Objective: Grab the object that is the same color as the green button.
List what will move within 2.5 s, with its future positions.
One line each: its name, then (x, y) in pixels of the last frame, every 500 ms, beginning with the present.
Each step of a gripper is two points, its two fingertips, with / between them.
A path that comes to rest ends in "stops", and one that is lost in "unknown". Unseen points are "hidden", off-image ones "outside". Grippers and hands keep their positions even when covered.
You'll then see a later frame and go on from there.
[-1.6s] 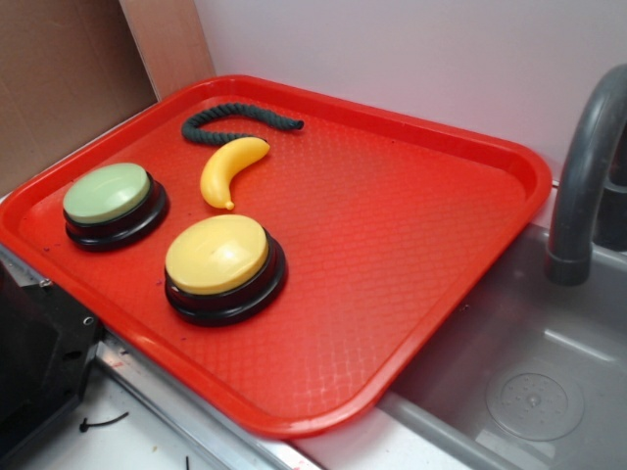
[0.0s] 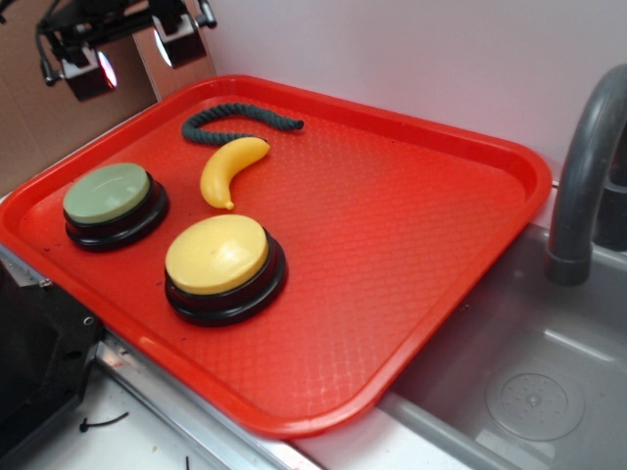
dark green rope: (229, 117) (231, 116) (233, 115) (237, 114) (245, 114) (250, 73)
robot's right gripper: (109, 92)/(180, 64) (153, 133)/(213, 109) (178, 144)/(225, 122) (187, 140)/(211, 129) (203, 119)/(220, 116) (210, 31)/(230, 28)

